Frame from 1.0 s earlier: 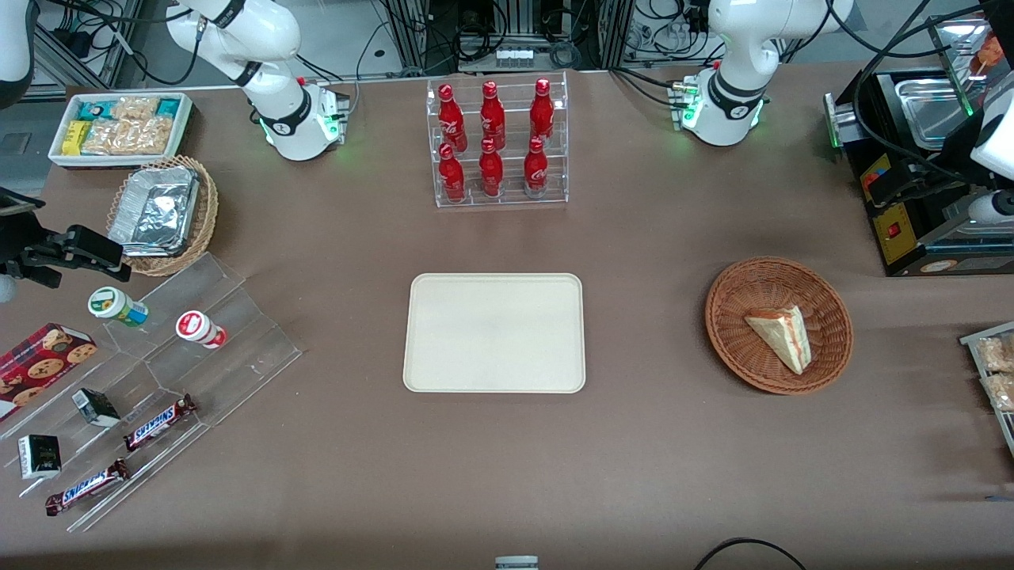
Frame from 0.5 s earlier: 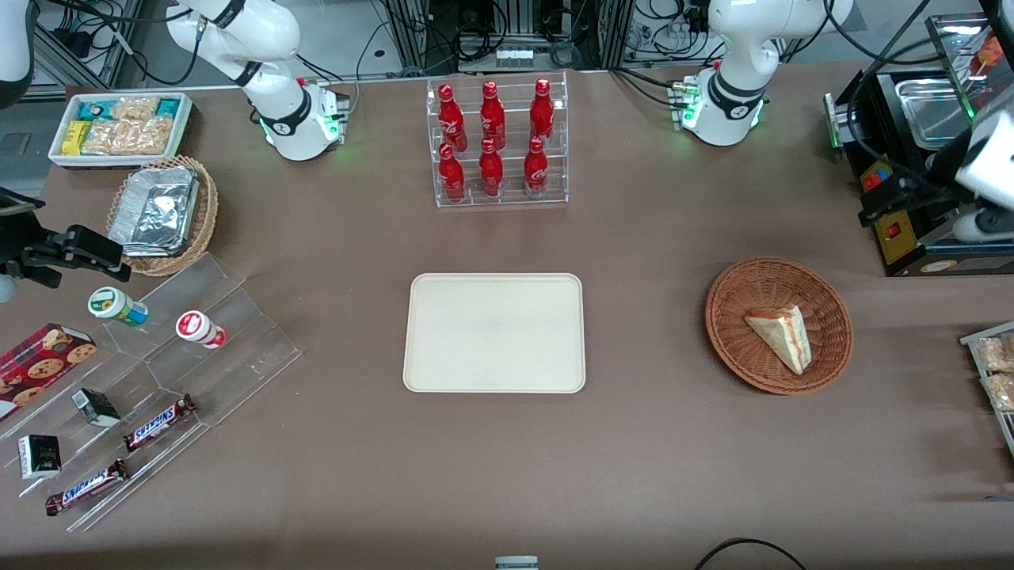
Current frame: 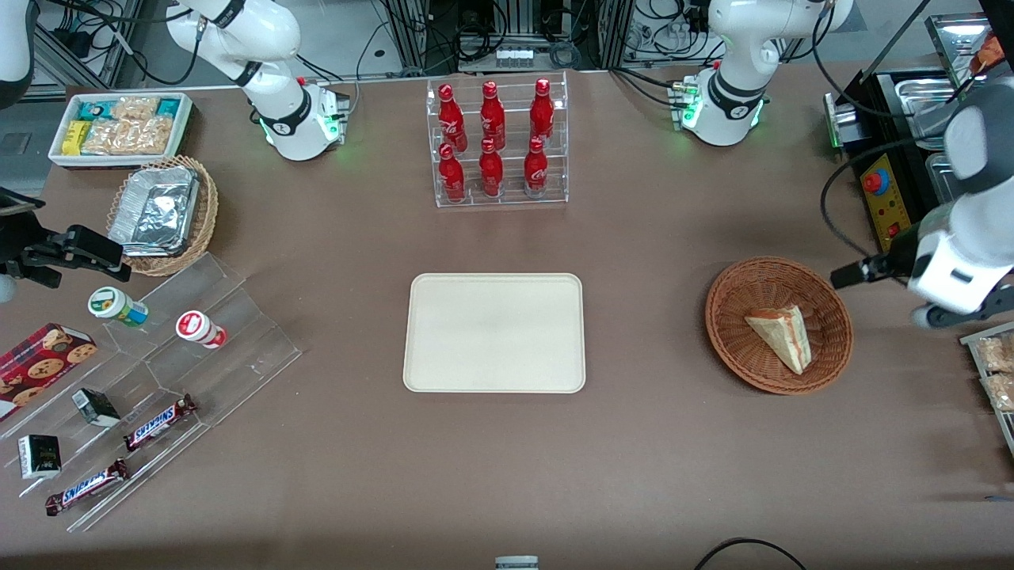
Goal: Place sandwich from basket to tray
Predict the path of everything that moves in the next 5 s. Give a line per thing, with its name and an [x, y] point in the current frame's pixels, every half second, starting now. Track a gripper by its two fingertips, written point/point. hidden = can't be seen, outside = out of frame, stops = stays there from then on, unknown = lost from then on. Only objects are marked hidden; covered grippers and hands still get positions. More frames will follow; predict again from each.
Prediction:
triangular sandwich: [783, 336] [783, 336] [783, 336] [783, 336] [783, 336] [784, 336] [755, 330] [687, 315] [588, 315] [535, 321] [529, 323]
gripper: [835, 284]/[888, 268] [809, 315]/[848, 290] [799, 327]/[830, 299] [785, 335]/[813, 306] [771, 337]/[800, 310] [773, 333]/[790, 316] [785, 318]/[793, 311] [691, 289]/[699, 285] [577, 286]/[585, 285] [533, 298]/[540, 297] [525, 305]/[533, 304]

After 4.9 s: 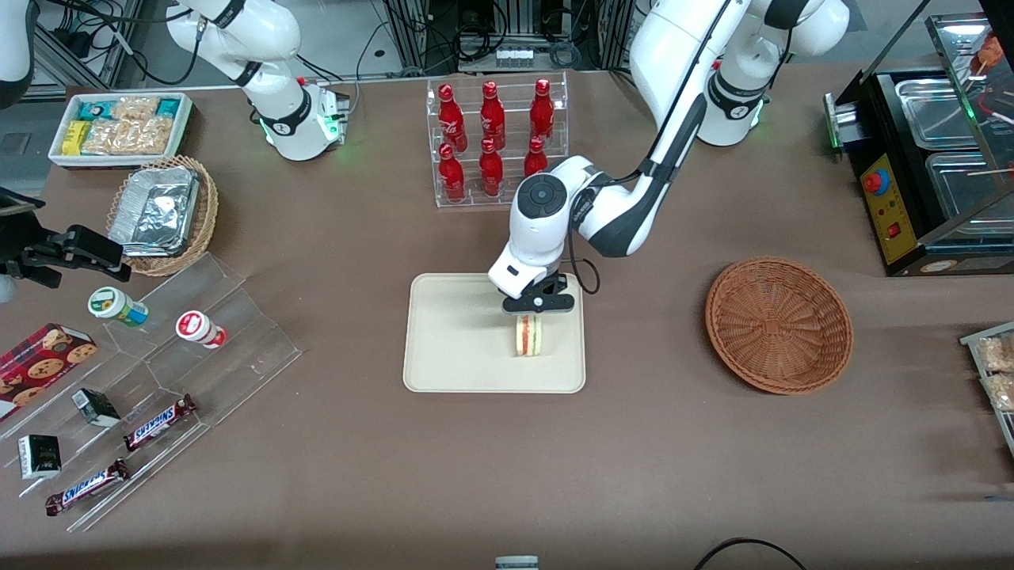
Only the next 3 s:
gripper: [526, 303]/[533, 303] [527, 307]/[533, 306] [523, 307]/[539, 306] [520, 303]/[564, 298] [607, 283]/[659, 267] [718, 233]/[777, 216] [818, 217]/[882, 205]

